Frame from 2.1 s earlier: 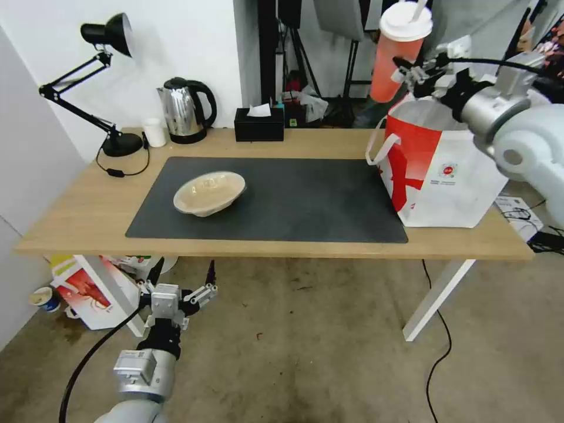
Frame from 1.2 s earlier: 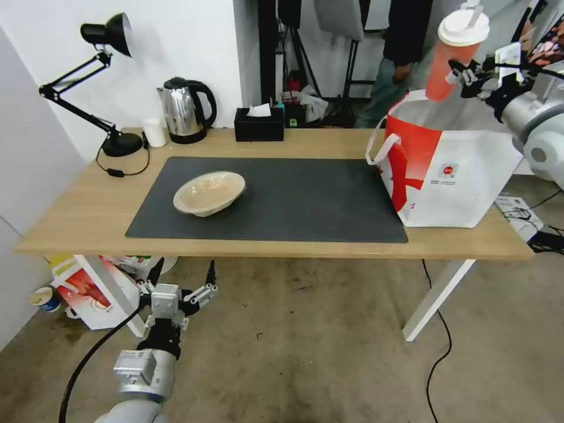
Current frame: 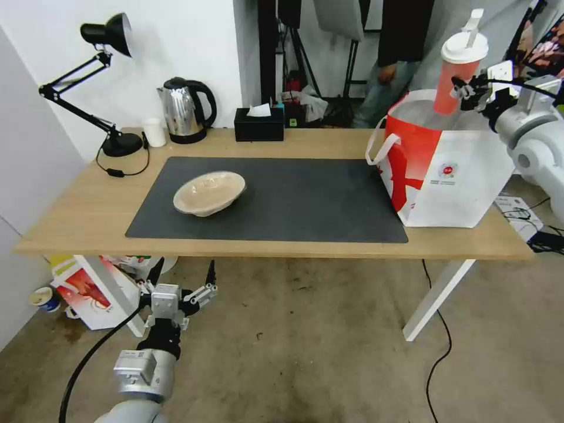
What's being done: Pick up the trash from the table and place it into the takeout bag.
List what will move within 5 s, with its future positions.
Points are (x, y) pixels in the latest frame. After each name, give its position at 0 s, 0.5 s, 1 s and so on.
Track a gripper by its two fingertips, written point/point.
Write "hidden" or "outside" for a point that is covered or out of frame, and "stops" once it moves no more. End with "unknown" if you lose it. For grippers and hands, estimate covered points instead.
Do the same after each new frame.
robot's right gripper: (463, 75)/(453, 79) (480, 76)/(444, 86) (478, 79)/(432, 92) (458, 70)/(405, 77) (461, 73)/(398, 81) (494, 141)/(425, 140) (473, 198)/(406, 193) (466, 230)/(398, 226) (459, 236)/(392, 232) (440, 252)/(377, 250) (439, 254)/(375, 252)

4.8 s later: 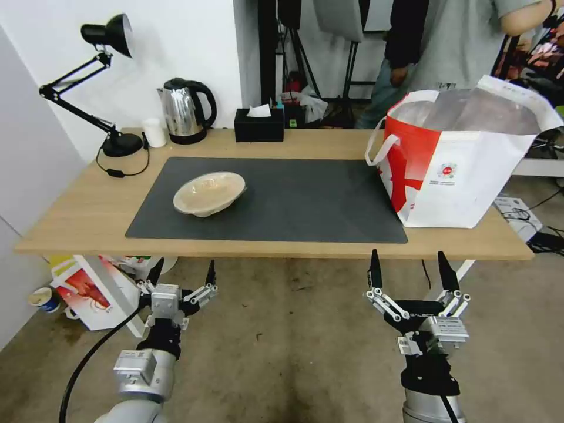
robot's left gripper: (165, 260)/(212, 262) (165, 260)/(212, 262) (165, 260)/(212, 262) (165, 260)/(212, 262) (165, 260)/(212, 262) (165, 260)/(212, 262) (125, 238)/(177, 238) outside/(33, 182) outside/(59, 175) (21, 174)/(96, 183) (43, 157)/(113, 176)

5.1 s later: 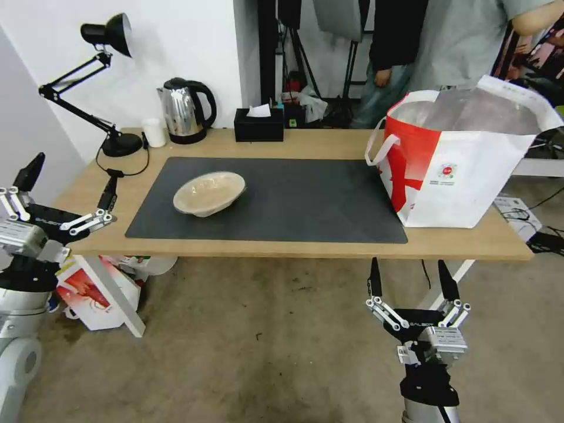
robot's left gripper: (45, 157)/(114, 176) (61, 157)/(123, 177) (89, 159)/(142, 184) (107, 159)/(155, 182) (124, 164)/(168, 184) (133, 166)/(174, 184) (133, 168)/(173, 188) (138, 174)/(175, 199) (148, 177)/(181, 206) (153, 173)/(183, 205) (158, 176)/(187, 208)

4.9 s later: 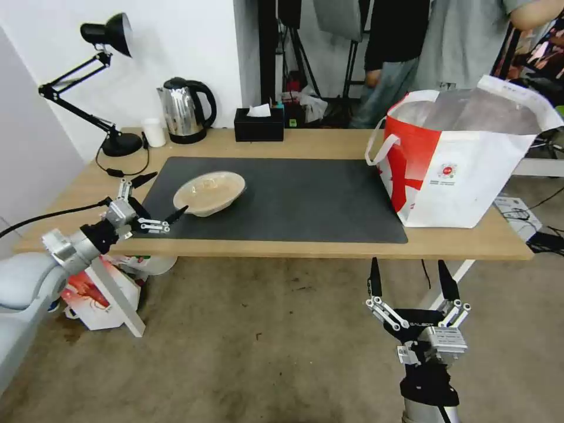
robot's left gripper: (157, 175)/(186, 207) (156, 182)/(183, 213) (158, 185)/(182, 217) (158, 177)/(180, 211) (156, 180)/(177, 216) (162, 181)/(182, 216) (166, 182)/(185, 217) (175, 189)/(191, 223) (174, 190)/(190, 224) (159, 186)/(175, 220) (165, 187)/(180, 221)

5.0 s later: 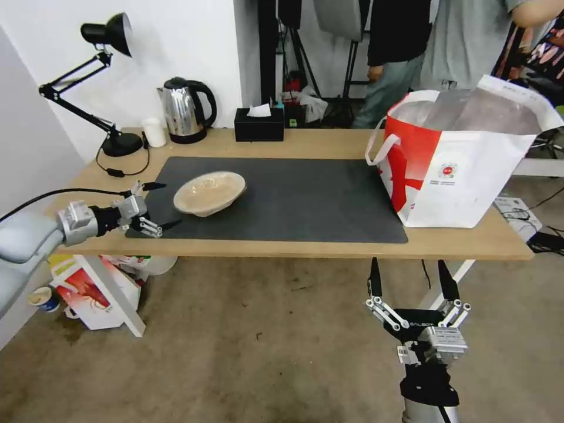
beige oval paper bowl: (209, 193) (209, 193) (209, 193) (209, 193) (207, 190) (208, 187) (216, 181) (224, 150) (246, 124) (281, 110) (321, 90)
robot's left gripper: (165, 187)/(180, 221) (168, 184)/(182, 218) (175, 186)/(188, 219) (180, 193)/(190, 222) (187, 202)/(191, 212) (190, 206)/(190, 206) (198, 202)/(198, 202) (202, 168)/(202, 168) (218, 143)/(218, 144) (257, 133)/(257, 133) (291, 108)/(291, 109)

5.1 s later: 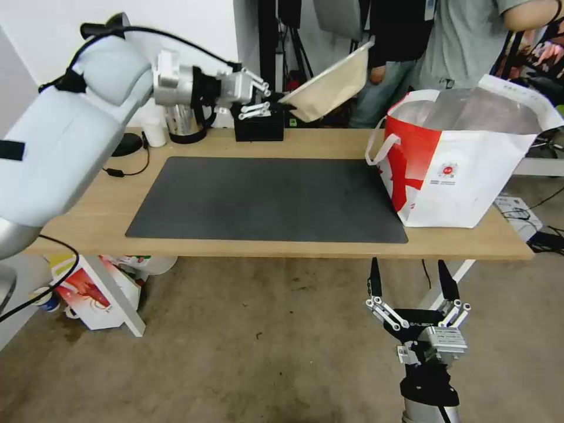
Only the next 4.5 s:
beige oval paper bowl: (329, 85) (375, 71) (422, 71) (454, 74) (474, 73) (464, 73) (455, 74) (463, 73) (439, 122) hidden
robot's left gripper: (295, 104)/(295, 105) (340, 89)/(340, 90) (382, 90)/(381, 91) (407, 94)/(407, 95) (430, 92)/(429, 93) (417, 90)/(417, 91) (411, 94)/(411, 94) (422, 93)/(422, 93) (428, 80)/(421, 105) (416, 63)/(404, 112)

